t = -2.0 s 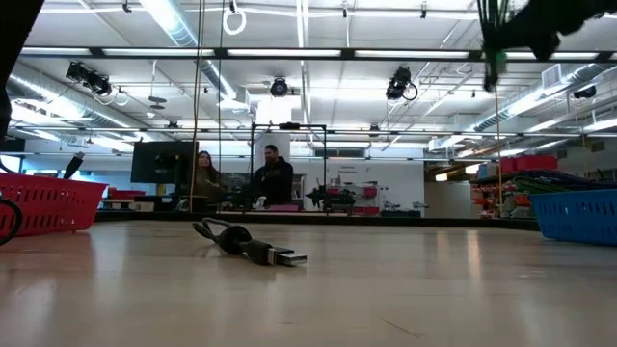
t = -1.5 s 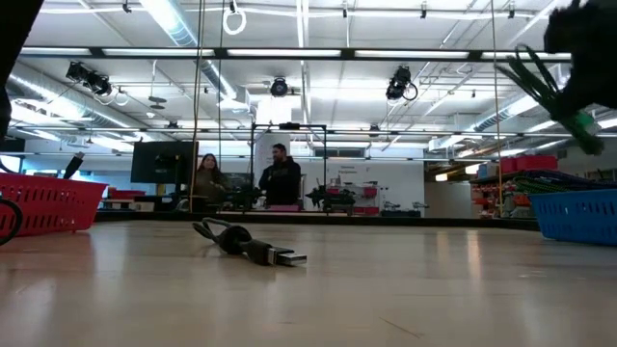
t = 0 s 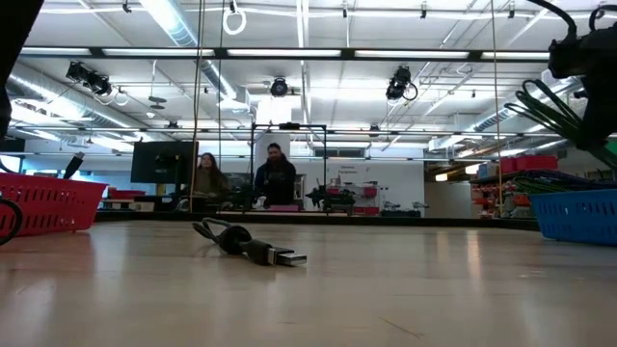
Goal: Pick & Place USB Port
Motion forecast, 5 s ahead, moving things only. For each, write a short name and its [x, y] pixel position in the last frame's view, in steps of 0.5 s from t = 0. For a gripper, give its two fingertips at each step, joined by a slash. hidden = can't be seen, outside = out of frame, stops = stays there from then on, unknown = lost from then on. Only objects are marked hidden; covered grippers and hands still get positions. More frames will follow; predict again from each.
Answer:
green braided cable bundle: [577, 130] [585, 127] [591, 130] [578, 136] [580, 119] [588, 105] [585, 110] [580, 120] [584, 112] [600, 100] [608, 131]
robot's right gripper: [581, 147]/[582, 147] [598, 149]/[598, 149] [600, 149]/[600, 150] [595, 160]/[595, 161] [594, 146]/[594, 147] [606, 133]/[605, 135] [586, 140]/[586, 141] [575, 140]/[575, 141] [587, 139]/[586, 140] outside outside

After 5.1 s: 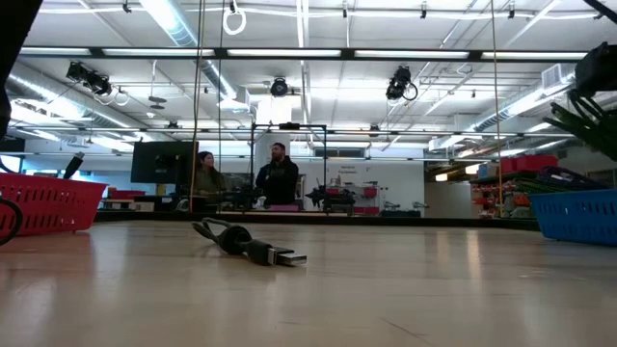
green braided cable bundle: [608, 140] [591, 147] [574, 176] [567, 188] stops
dark blue cable bundle: hidden hidden hidden hidden hidden hidden hidden [613, 218] [613, 215] [607, 189] [594, 149]
robot's right gripper: outside outside [614, 178]/[610, 180] [588, 162]/[586, 164] outside/[600, 135] outside outside outside outside outside outside

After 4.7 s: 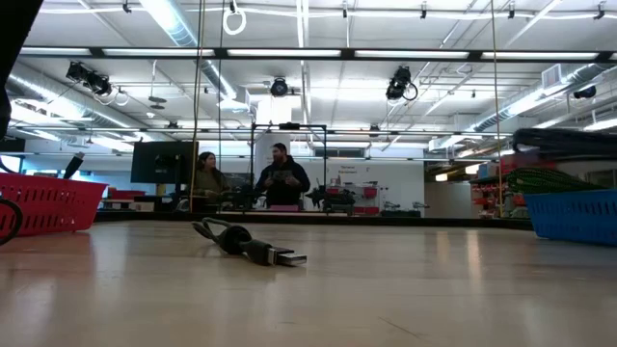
dark blue cable bundle: [598, 147] [592, 149] [581, 144] [575, 101] [568, 103] [565, 120] [569, 136] [574, 152] [574, 161] [569, 171] [566, 177]
robot's right gripper: outside outside [614, 154]/[614, 154] outside [603, 116]/[603, 116] [587, 133]/[587, 133] [593, 152]/[593, 152] [607, 162]/[607, 162] [614, 171]/[614, 171] stops

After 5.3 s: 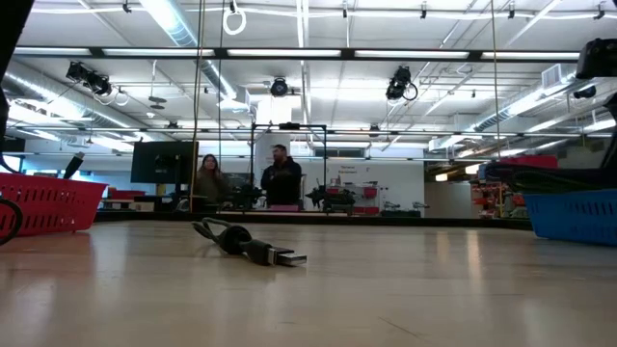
robot's right gripper: [607, 171]/[604, 171] [577, 156]/[575, 156] [526, 130]/[523, 133] [501, 149]/[498, 152] [440, 163]/[443, 165] [426, 192]/[430, 192] [444, 206]/[448, 204] [471, 177]/[476, 176] [440, 150]/[444, 152] [507, 108]/[493, 123] outside

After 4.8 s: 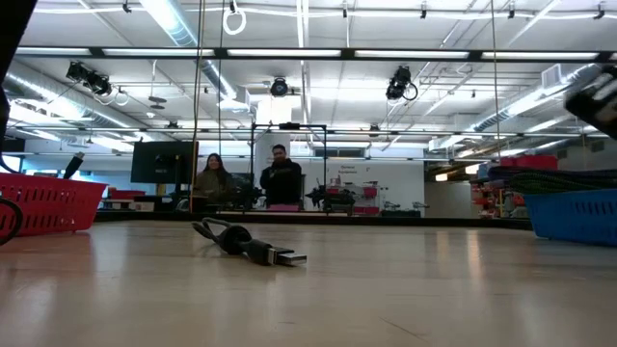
knotted black USB cable: hidden hidden hidden hidden hidden [493, 77] [445, 14] [445, 1] hidden hidden hidden
robot's right gripper: outside outside outside outside outside [488, 82]/[488, 82] outside outside outside outside outside

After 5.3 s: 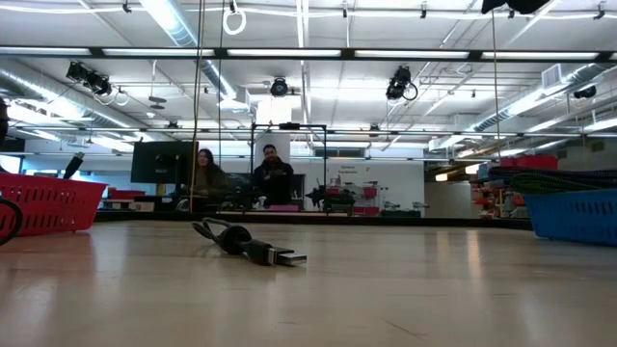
knotted black USB cable: hidden [252, 21] [168, 52] [71, 103] [18, 144] [19, 147] [23, 152] [15, 172] stops
robot's left gripper: outside outside [166, 70]/[166, 70] [54, 87]/[54, 87] outside outside/[0, 151] outside/[14, 152] [14, 154]/[33, 153] outside outside outside

